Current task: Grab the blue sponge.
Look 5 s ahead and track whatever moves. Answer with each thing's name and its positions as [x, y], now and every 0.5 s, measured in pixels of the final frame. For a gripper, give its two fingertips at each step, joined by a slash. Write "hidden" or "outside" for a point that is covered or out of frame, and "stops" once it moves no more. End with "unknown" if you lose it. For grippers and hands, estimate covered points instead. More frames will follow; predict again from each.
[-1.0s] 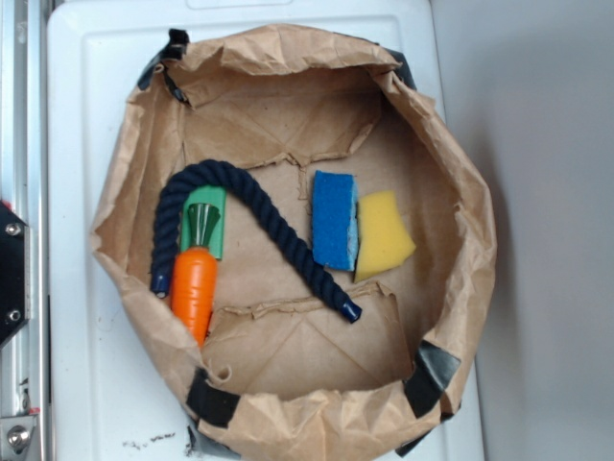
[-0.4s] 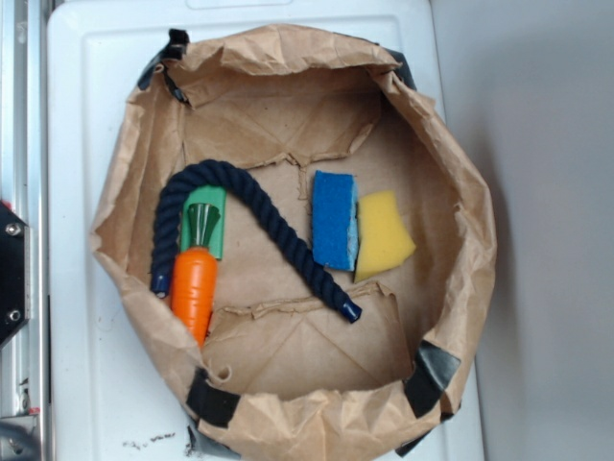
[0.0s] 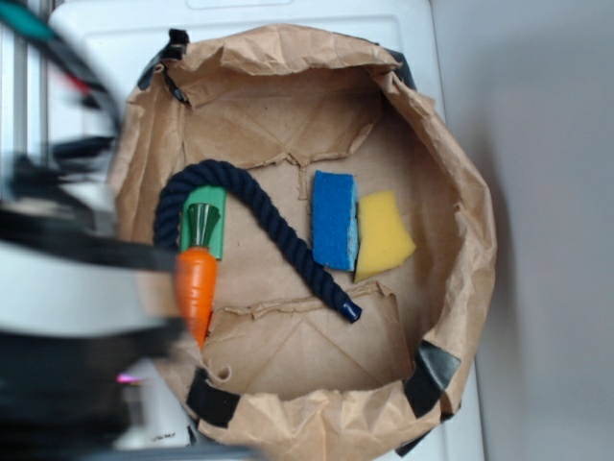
blue sponge: [335, 221] [335, 221] [335, 221] [335, 221] [335, 221] [335, 221] [335, 221] [335, 221] [335, 221] [341, 226] [347, 231]
black robot gripper: [139, 430]/[129, 373] [267, 327]/[262, 254] [292, 261]/[284, 182] [298, 254]/[285, 177] [332, 219]/[293, 148] [333, 198]/[270, 153] [343, 206]/[274, 165] [356, 219]/[285, 182] [359, 233]/[294, 200] [368, 240]/[306, 212] [378, 247]/[319, 224]

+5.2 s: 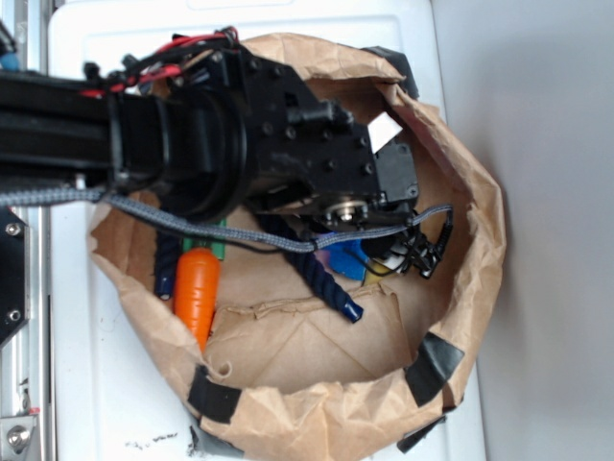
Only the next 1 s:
blue sponge: [349, 233] [352, 222] [354, 215]
yellow sponge: [392, 241] [403, 234] [410, 230]
black robot gripper: [382, 250]/[324, 229] [380, 228]/[327, 203] [379, 215]/[328, 188]

